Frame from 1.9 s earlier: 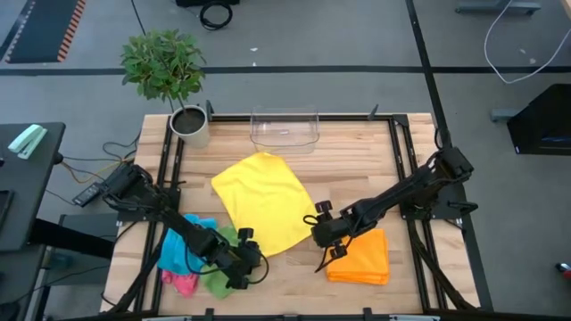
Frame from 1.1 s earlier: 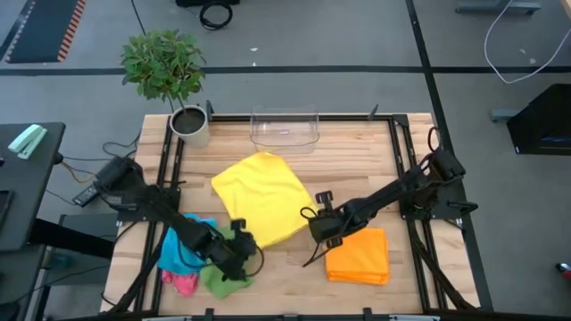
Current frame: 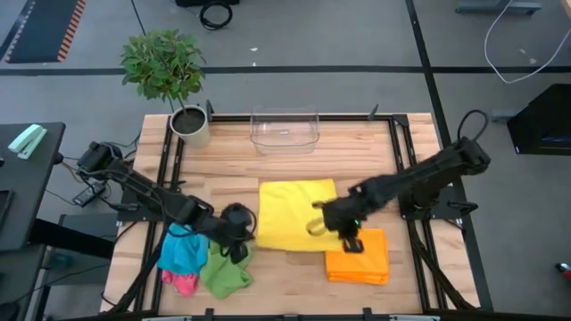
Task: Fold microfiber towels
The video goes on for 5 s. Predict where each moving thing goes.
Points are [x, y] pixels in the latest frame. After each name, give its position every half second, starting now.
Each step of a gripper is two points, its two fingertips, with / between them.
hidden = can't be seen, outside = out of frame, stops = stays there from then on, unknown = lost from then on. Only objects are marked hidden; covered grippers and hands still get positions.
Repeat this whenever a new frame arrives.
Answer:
yellow towel: [299, 216] [299, 211] [300, 207] [300, 205] [301, 203] [301, 203] [301, 204] [301, 208] [297, 209] [298, 208] [310, 206]
robot's left gripper: [254, 238]/[254, 238] [261, 206]/[261, 206] [262, 192]/[262, 192] [265, 187]/[266, 188] [262, 181]/[263, 183] [252, 180]/[254, 183] [268, 206]/[268, 206] [277, 233]/[277, 233] [266, 212]/[266, 212] [262, 225]/[262, 225] [282, 213]/[282, 213]
robot's right gripper: [341, 240]/[341, 240] [335, 198]/[335, 198] [333, 188]/[333, 188] [332, 183]/[332, 183] [330, 181]/[331, 179] [329, 172]/[331, 167] [327, 202]/[327, 202] [329, 172]/[329, 172] [322, 200]/[322, 200] [331, 198]/[331, 198] [328, 189]/[328, 189]

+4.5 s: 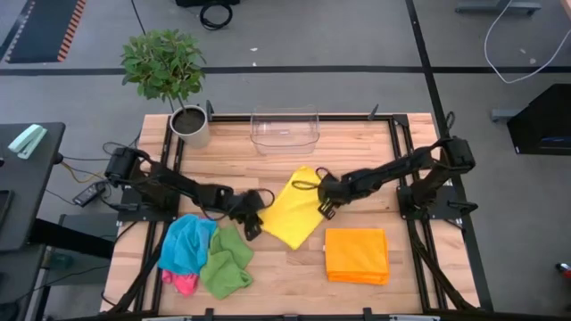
yellow towel: [298, 208] [310, 206] [310, 205] [313, 205] [313, 204] [313, 204] [312, 204] [312, 203] [300, 209] stops
robot's left gripper: [262, 225]/[262, 225] [282, 213]/[282, 213] [284, 208]/[284, 208] [291, 212]/[291, 212] [284, 210]/[284, 210] [281, 209]/[281, 210] [295, 198]/[295, 198] [291, 197]/[292, 198] [283, 214]/[283, 215] [280, 207]/[280, 208] [273, 203]/[273, 204]
robot's right gripper: [331, 198]/[331, 198] [328, 189]/[328, 189] [326, 209]/[326, 209] [325, 200]/[325, 200] [315, 203]/[315, 203] [318, 204]/[318, 204] [312, 203]/[312, 203] [329, 209]/[329, 209] [327, 193]/[327, 193] [319, 219]/[319, 219] [288, 228]/[288, 227]

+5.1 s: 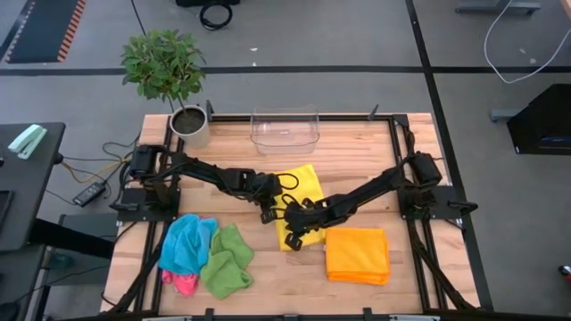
yellow towel: [296, 208] [296, 209] [289, 208] [281, 207] [277, 207] [276, 208] [270, 209] stops
green towel: [226, 263] [226, 263] [226, 263] [226, 263] [226, 263] [226, 263] [226, 263] [226, 263] [225, 264] [221, 271] [215, 277]
robot's left gripper: [273, 203]/[273, 204] [272, 203]/[272, 203] [256, 203]/[256, 204] [251, 203]/[251, 203] [259, 203]/[259, 203] [255, 222]/[256, 222] [252, 220]/[253, 221] [251, 235]/[250, 238] [242, 251]/[241, 257] [228, 269]/[227, 273] [229, 268]/[228, 270]
robot's right gripper: [287, 228]/[287, 228] [286, 234]/[286, 234] [304, 226]/[305, 226] [306, 230]/[306, 230] [299, 212]/[299, 212] [298, 193]/[298, 193] [301, 191]/[301, 191] [298, 224]/[298, 222] [291, 240]/[291, 237] [293, 244]/[293, 242] [292, 238]/[292, 236]

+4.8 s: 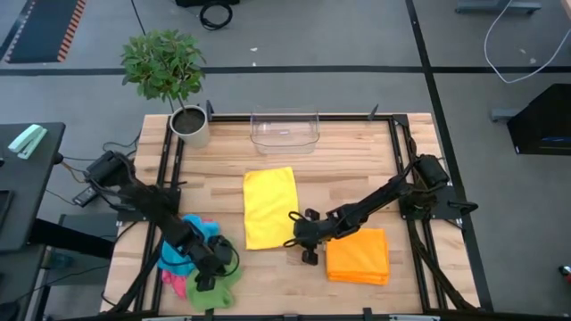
robot's left gripper: [224, 272]/[223, 275] [237, 259]/[237, 261] [253, 242]/[250, 253] [254, 243]/[250, 253] [253, 243]/[251, 251] [252, 243]/[250, 250] [253, 248]/[253, 248] [249, 229]/[250, 229] [244, 210]/[244, 210] [246, 205]/[247, 206] [248, 203]/[248, 203]
robot's right gripper: [295, 243]/[295, 240] [295, 238]/[295, 235] [301, 248]/[299, 241] [300, 249]/[298, 242] [300, 247]/[298, 240] [300, 249]/[298, 242] [301, 245]/[301, 245] [292, 214]/[292, 214] [287, 195]/[287, 195] [286, 189]/[287, 188] [288, 204]/[290, 201]

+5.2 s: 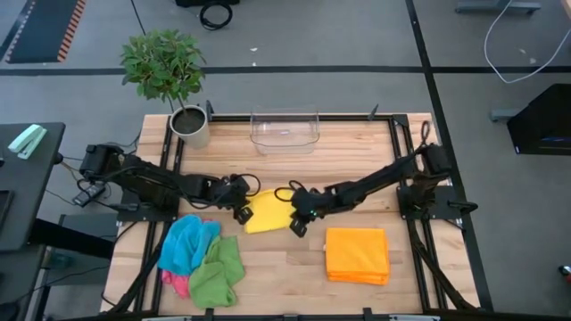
yellow towel: [270, 210] [269, 208] [269, 208] [269, 208] [268, 208] [273, 209] [300, 220] [325, 230] [346, 241] [360, 246] [360, 244]
robot's left gripper: [249, 202]/[249, 202] [243, 193]/[244, 195] [232, 195]/[236, 197] [232, 205]/[245, 210] [238, 204]/[250, 208] [252, 204]/[253, 205] [276, 214]/[277, 215] [314, 231]/[314, 232] [339, 253]/[340, 253] [339, 236]/[340, 236] [324, 227]/[332, 235]
robot's right gripper: [291, 215]/[291, 215] [290, 217]/[290, 217] [291, 203]/[292, 202] [288, 200]/[296, 195] [285, 202]/[292, 198] [286, 201]/[286, 201] [318, 217]/[318, 217] [360, 241]/[360, 241] [387, 252]/[387, 252] [381, 242]/[381, 242] [380, 238]/[384, 236]

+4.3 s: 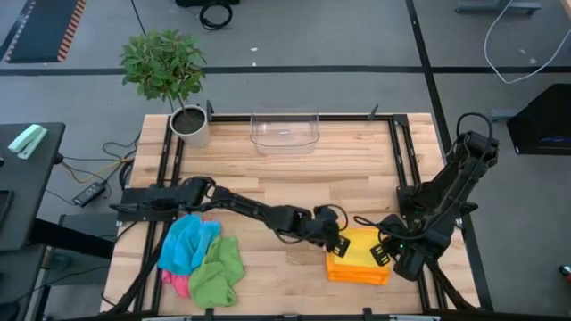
robot's left gripper: [339, 242]/[340, 242] [328, 235]/[333, 239] [327, 215]/[335, 229] [344, 258]/[337, 272] [341, 246]/[337, 259] [342, 252]/[338, 265] [339, 254]/[336, 265] [339, 251]/[335, 261] [335, 249]/[331, 258] [333, 252]/[333, 253] [336, 251]/[336, 251]
robot's right gripper: [385, 246]/[385, 246] [379, 239]/[379, 239] [383, 235]/[391, 230] [389, 262]/[389, 249] [385, 268]/[383, 255] [384, 267]/[382, 254] [383, 264]/[382, 254] [383, 263]/[382, 255] [382, 264]/[382, 256] [382, 261]/[382, 258] [385, 262]/[385, 260]

